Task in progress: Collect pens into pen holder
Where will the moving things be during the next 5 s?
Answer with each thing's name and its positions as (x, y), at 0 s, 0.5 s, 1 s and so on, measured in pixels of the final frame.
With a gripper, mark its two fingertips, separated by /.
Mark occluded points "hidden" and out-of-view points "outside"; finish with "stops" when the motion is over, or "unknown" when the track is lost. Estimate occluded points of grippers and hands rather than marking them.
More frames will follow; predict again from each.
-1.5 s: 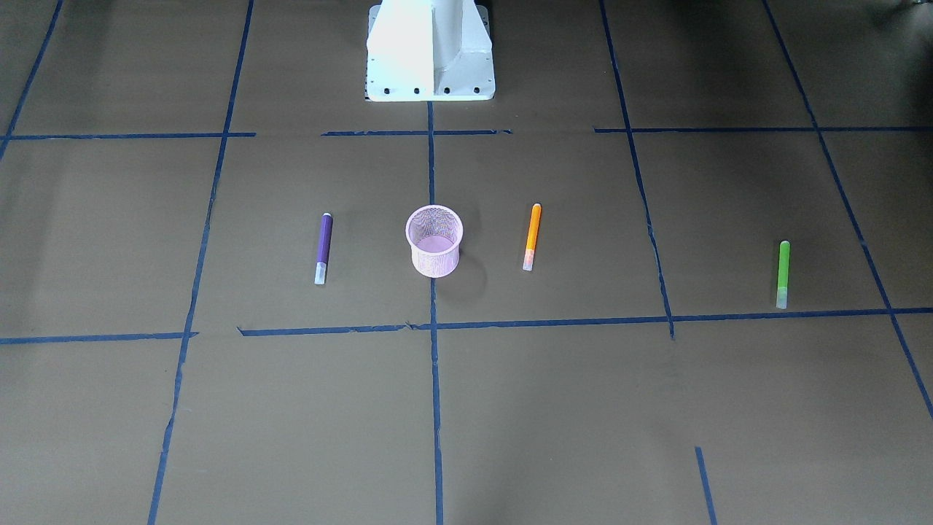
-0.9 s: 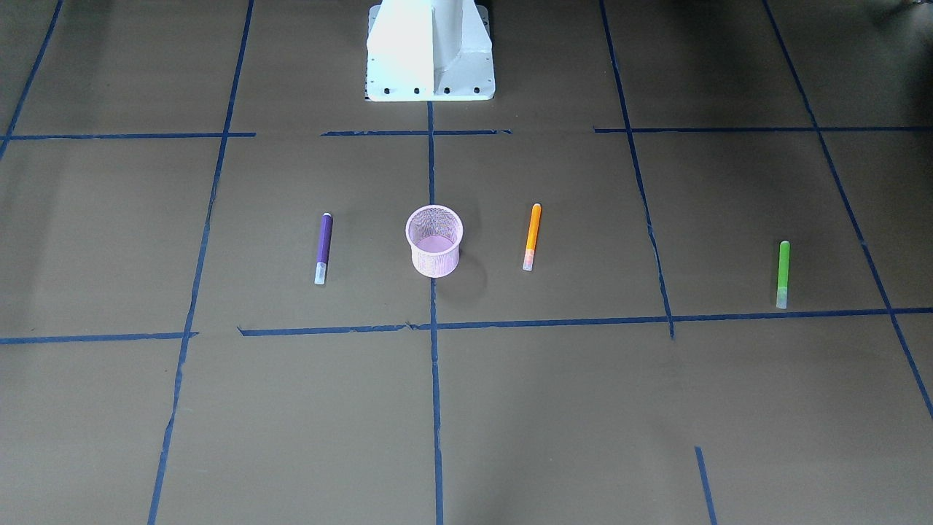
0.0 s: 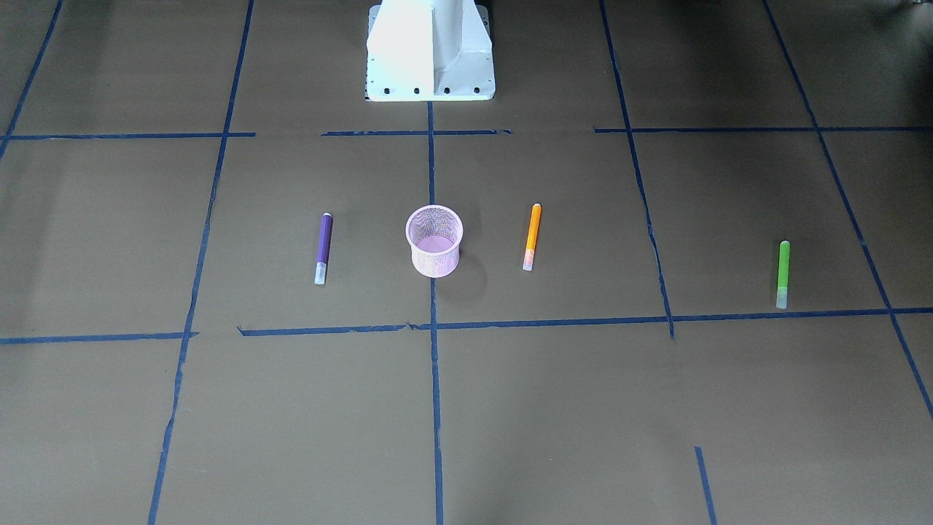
robot's left gripper: outside outside outside (854, 299)/(798, 288) (821, 299)/(768, 286) (824, 303)/(773, 289) (824, 304)/(773, 291) (825, 306)/(773, 292) (825, 312)/(776, 297) (824, 311)/(775, 295) (811, 303)/(763, 285)

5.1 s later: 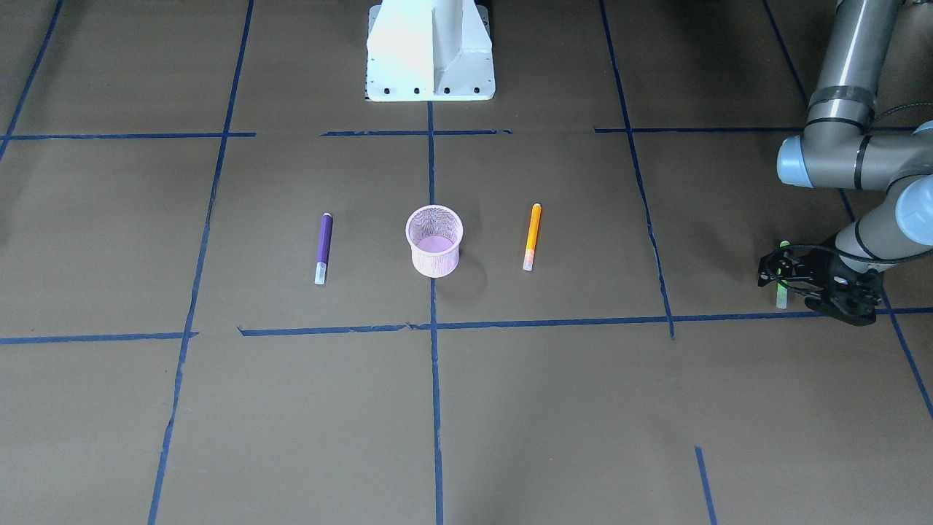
robot's left gripper: (808, 301)/(760, 284) (805, 296)/(758, 277) (802, 295)/(756, 276) (801, 294)/(755, 275) (800, 292)/(757, 274) (790, 290)/(762, 278) (786, 288)/(766, 280) (782, 286)/(769, 281) stops

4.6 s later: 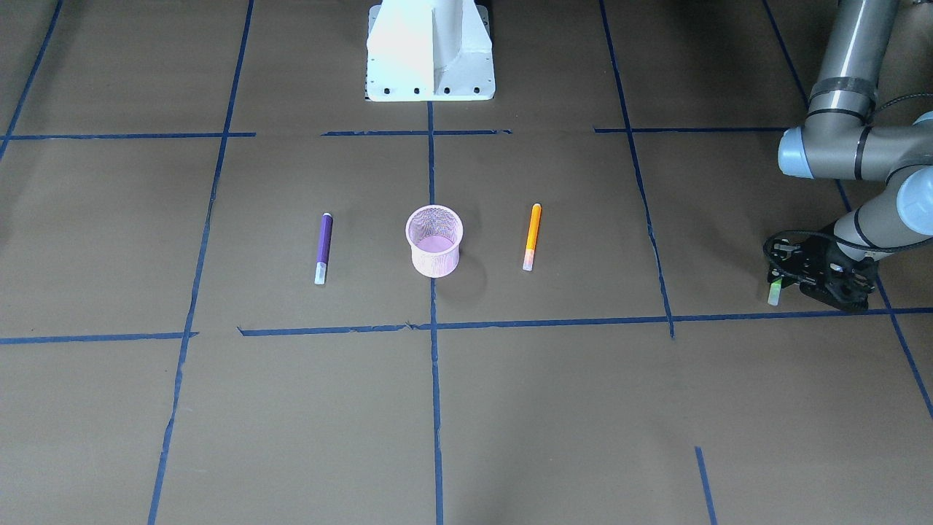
green highlighter pen: (778, 271) (771, 264) (764, 257) (757, 250) (679, 239) (595, 228) (521, 220) (485, 224) (461, 231) (447, 239) (427, 224)
robot's left gripper: (777, 284)/(768, 280) (778, 280)/(770, 277) (775, 273)/(766, 270) (757, 262)/(747, 259) (723, 259)/(712, 256) (615, 241)/(604, 237) (522, 225)/(511, 221) (475, 229)/(466, 224) (456, 240)/(448, 233) (437, 244)/(430, 236) (408, 227)/(402, 218)

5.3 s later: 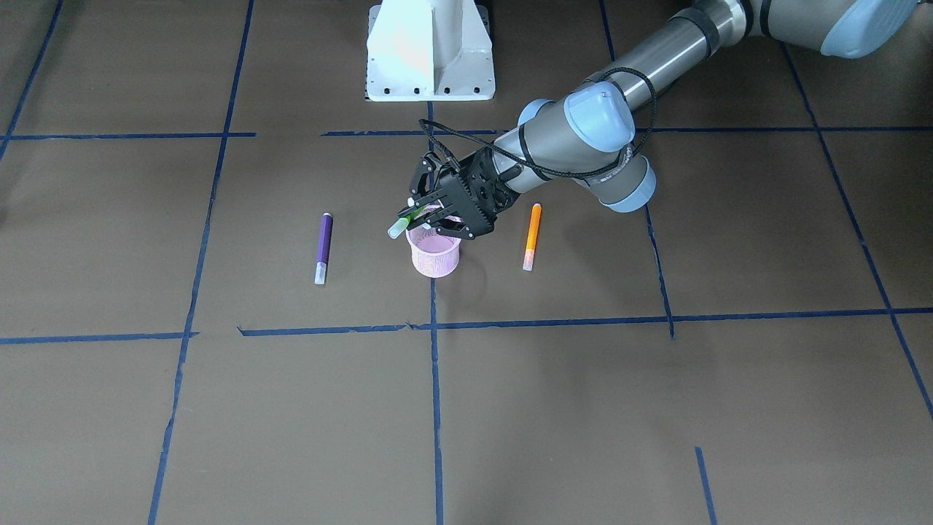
green highlighter pen: (415, 216) (423, 227) (431, 239) (434, 235) (437, 231) (439, 233) stops
robot's left gripper: (404, 227)/(398, 218) (405, 242)/(399, 232) (420, 252)/(413, 243) (421, 249)/(415, 240) (426, 242)/(420, 233) (430, 250)/(411, 221) (433, 264)/(398, 217) (469, 285)/(422, 242) (577, 295)/(523, 259) (655, 309)/(600, 281) (725, 321)/(672, 300)

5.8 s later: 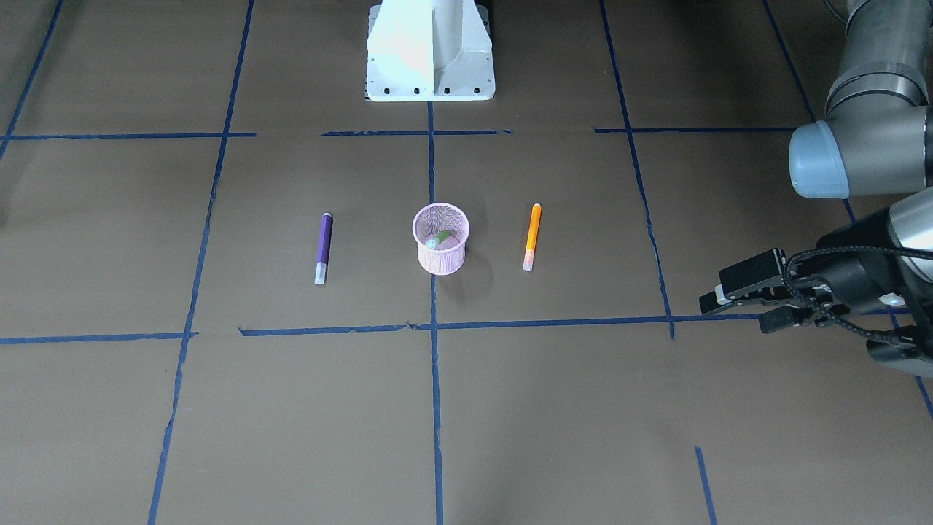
yellow highlighter pen: hidden hidden hidden hidden hidden hidden (182, 211) (268, 207) (366, 202) (428, 233) (440, 239)
robot's left gripper: (759, 326)/(705, 309) (756, 325)/(701, 309) (752, 325)/(697, 310) (696, 333)/(634, 322) (612, 322)/(551, 309) (605, 291)/(552, 274) (590, 272)/(540, 253) (587, 262)/(539, 243) (606, 263)/(558, 244) (619, 265)/(570, 245) (619, 261)/(571, 242)
robot's right gripper: outside outside outside outside outside (74, 221)/(60, 223) (201, 201)/(188, 202) (325, 180)/(313, 181) (386, 191)/(373, 192) (439, 221)/(426, 222) (468, 245)/(456, 245)

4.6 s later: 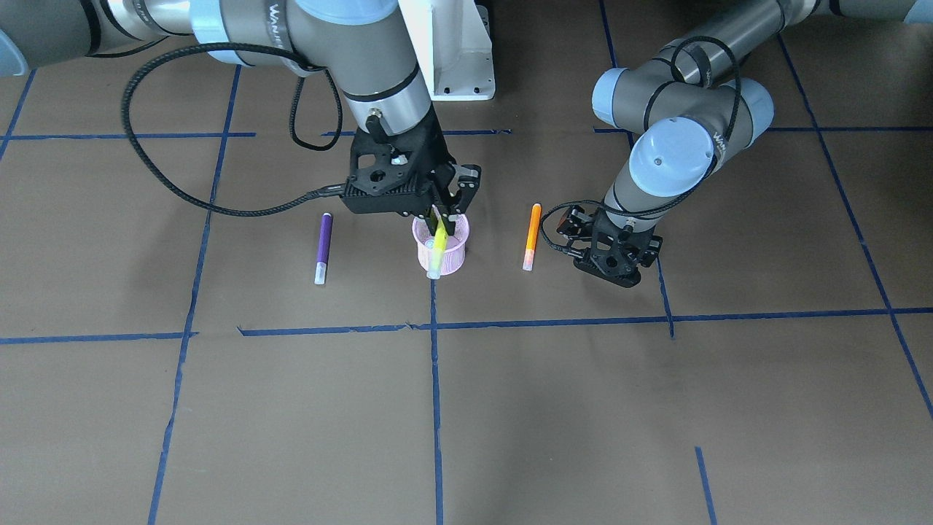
yellow highlighter pen: (439, 241) (440, 239) (442, 238) (443, 220) (442, 208) (440, 218) (439, 228) (447, 237) stops
robot's right gripper: (450, 229)/(437, 230) (469, 247)/(456, 248) (449, 241)/(437, 242) (445, 217)/(434, 218) (451, 211)/(440, 213) (444, 224)/(432, 226) (452, 243)/(441, 245) (457, 241)/(446, 243) (457, 235)/(445, 238) (473, 229)/(424, 239) (445, 230)/(381, 241)

